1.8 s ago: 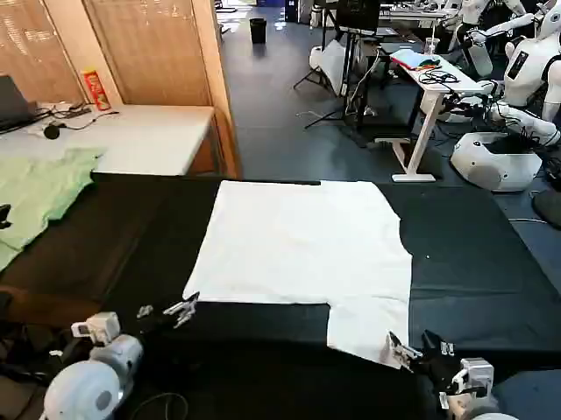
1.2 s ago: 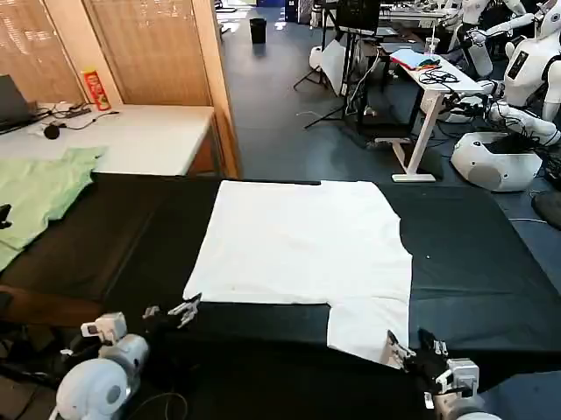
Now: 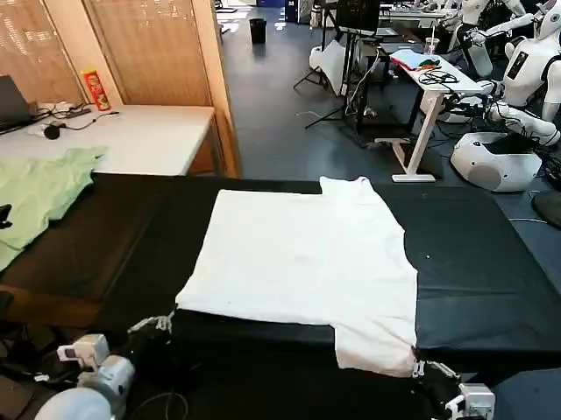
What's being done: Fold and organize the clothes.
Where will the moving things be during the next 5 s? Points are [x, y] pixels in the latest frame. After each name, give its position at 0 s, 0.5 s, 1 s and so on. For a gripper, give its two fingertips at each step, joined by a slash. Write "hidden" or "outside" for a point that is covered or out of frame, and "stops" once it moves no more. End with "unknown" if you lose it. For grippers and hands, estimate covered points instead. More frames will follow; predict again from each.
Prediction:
white T-shirt: [309, 264] [307, 246] [307, 242] [307, 239] [307, 235] [306, 238] [306, 240] [304, 246] [297, 268] [294, 274] [293, 275]
left gripper: [173, 309]/[176, 308] [178, 276]/[181, 276] [175, 268]/[189, 269] [173, 259]/[197, 261] [170, 250]/[204, 253] [177, 261]/[200, 262] [184, 271]/[196, 272] [186, 284]/[189, 283] [168, 305]/[172, 305] [141, 285]/[168, 286] [141, 246]/[180, 250]
right gripper: [412, 347]/[415, 348] [415, 281]/[419, 282] [406, 275]/[420, 275] [397, 270]/[421, 268] [388, 264]/[422, 261] [396, 273]/[419, 271] [403, 282]/[415, 282] [410, 295]/[413, 295] [411, 319]/[415, 320] [404, 290]/[427, 288] [390, 244]/[424, 240]

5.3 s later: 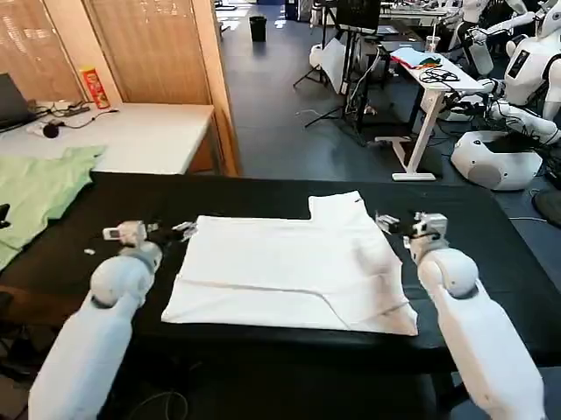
white T-shirt: [293, 275] [293, 275] [293, 275] [293, 275] [291, 274] [289, 279] [288, 288] stops
left gripper: [167, 216]/[198, 221] [182, 215]/[209, 218] [187, 217]/[210, 217] [194, 218]/[206, 218] [194, 219]/[197, 219] [185, 233]/[189, 233] [178, 262]/[182, 263] [167, 279]/[177, 280] [149, 267]/[188, 272] [163, 246]/[195, 249] [174, 250]/[192, 251]
right gripper: [376, 212]/[408, 210] [355, 202]/[382, 200] [348, 208]/[370, 204] [353, 211]/[362, 207] [365, 213]/[369, 212] [380, 230]/[384, 229] [385, 262]/[389, 261] [381, 278]/[391, 275] [378, 269]/[410, 264] [383, 248]/[412, 245] [381, 250]/[397, 248]

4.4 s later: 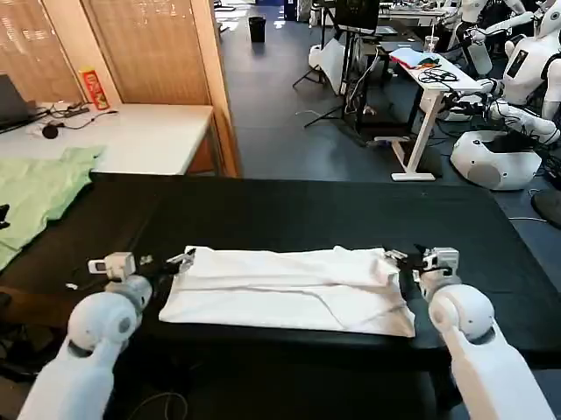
white T-shirt: [288, 290] [288, 290] [288, 290] [287, 288] [287, 288] [287, 288] [287, 288] [287, 288] [277, 287] [254, 284] [236, 281]
left gripper: [160, 245]/[195, 249] [172, 249]/[192, 251] [183, 254]/[189, 253] [184, 251]/[187, 251] [161, 246]/[187, 248] [156, 260]/[189, 259] [157, 275]/[191, 272] [164, 278]/[194, 276] [168, 276]/[179, 273] [160, 269]/[164, 267] [169, 261]/[174, 260]
right gripper: [383, 248]/[415, 244] [381, 250]/[400, 248] [379, 252]/[386, 251] [379, 251]/[384, 250] [380, 248]/[406, 249] [378, 250]/[411, 250] [377, 252]/[410, 252] [376, 251]/[409, 251] [377, 250]/[409, 248] [375, 251]/[409, 249] [374, 254]/[408, 254]

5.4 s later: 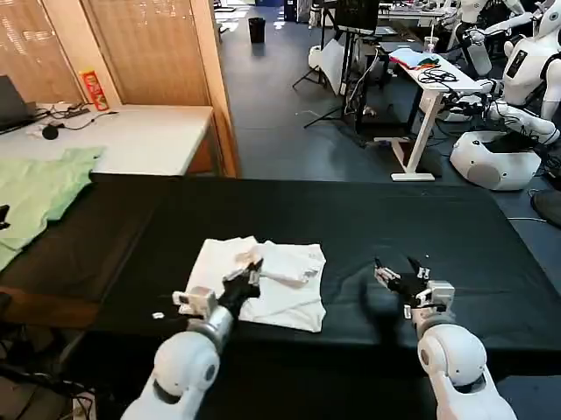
white T-shirt: [259, 283] [265, 283] [265, 283] [266, 283] [269, 283] stops
left gripper: [258, 261]/[263, 259] [292, 267]/[298, 264] [301, 271]/[320, 270] [280, 253]/[311, 256] [218, 233]/[256, 236] [202, 245]/[246, 249] [199, 249]/[243, 253] [197, 253]/[240, 257] [195, 256]/[238, 259] stops
right gripper: [375, 257]/[408, 256] [373, 260]/[407, 259] [371, 257]/[404, 254] [349, 255]/[380, 247] [297, 258]/[326, 246] [287, 267]/[313, 252] [314, 252]/[342, 236] [286, 292]/[312, 267] [280, 310]/[300, 286] [288, 305]/[297, 295] [304, 302]/[310, 300]

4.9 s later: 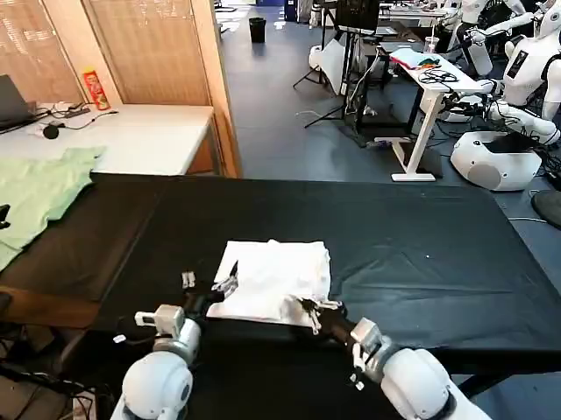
white T-shirt: [272, 283] [275, 284] [275, 284] [275, 284] [269, 283] [189, 268] [154, 263] [200, 275] [221, 278] [223, 278] [236, 276]
left gripper: [194, 257]/[238, 260] [194, 256]/[238, 258] [206, 263]/[239, 257] [217, 273]/[233, 268] [217, 273]/[222, 269] [152, 242]/[158, 238] [154, 231]/[161, 230] [229, 247]/[249, 250] [227, 245]/[266, 252] [212, 242]/[248, 253] [194, 244]/[232, 256]
right gripper: [299, 300]/[303, 299] [323, 308]/[336, 305] [331, 302]/[366, 289] [336, 294]/[369, 280] [341, 286]/[374, 274] [344, 283]/[379, 274] [345, 286]/[381, 280] [331, 295]/[365, 290] [297, 293]/[325, 289] [271, 283]/[290, 282] [292, 281]/[300, 282]

